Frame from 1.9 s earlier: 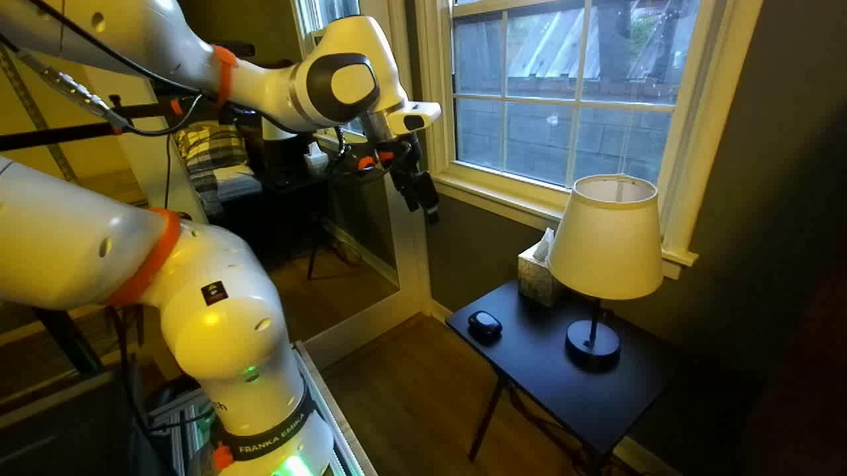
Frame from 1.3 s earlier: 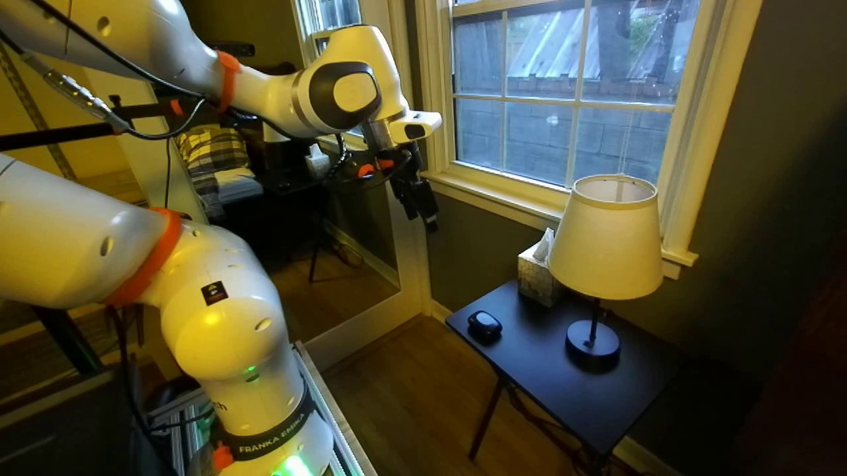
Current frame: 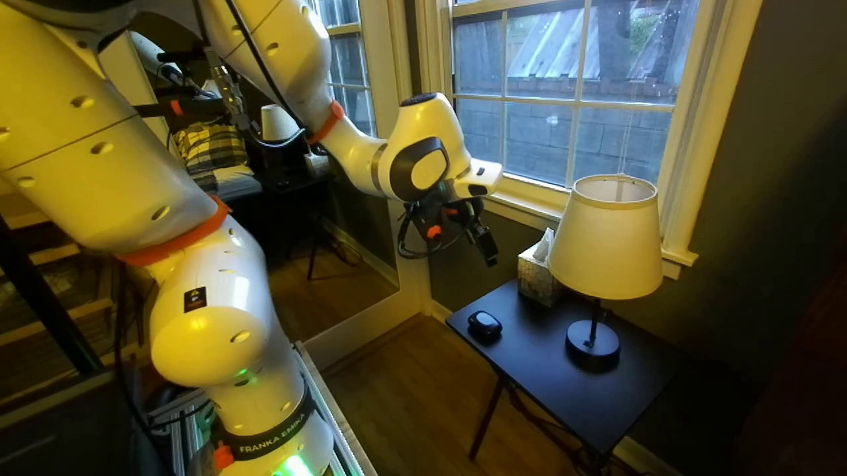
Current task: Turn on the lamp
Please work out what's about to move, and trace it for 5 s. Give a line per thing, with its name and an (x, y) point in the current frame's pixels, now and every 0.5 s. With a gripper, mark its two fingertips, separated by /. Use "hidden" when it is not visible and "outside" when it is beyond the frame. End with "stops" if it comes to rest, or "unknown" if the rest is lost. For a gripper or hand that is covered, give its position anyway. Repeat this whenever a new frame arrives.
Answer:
gripper: (493, 263)/(475, 242) (504, 298)/(485, 276) (513, 310)/(492, 290) (517, 307)/(496, 287) (556, 301)/(534, 280) (561, 320)/(539, 298) (557, 325)/(545, 314) (562, 336)/(562, 336) (573, 342)/(573, 342) (576, 341)/(576, 341) (578, 335)/(578, 335)

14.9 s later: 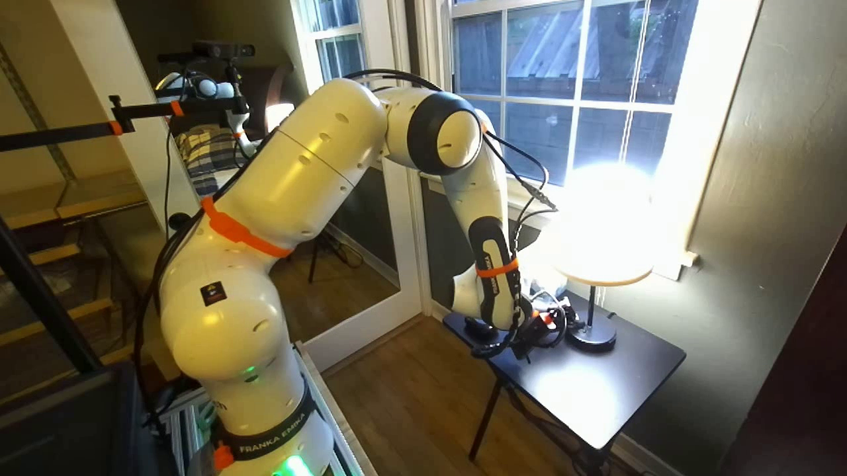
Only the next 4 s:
gripper: (583, 321)/(583, 321) (583, 321)/(582, 321) (579, 321)/(579, 321) (570, 324)/(570, 324) (570, 329)/(570, 329) (570, 319)/(569, 319) (560, 297)/(560, 297) (530, 265)/(530, 265) (507, 228)/(503, 230)

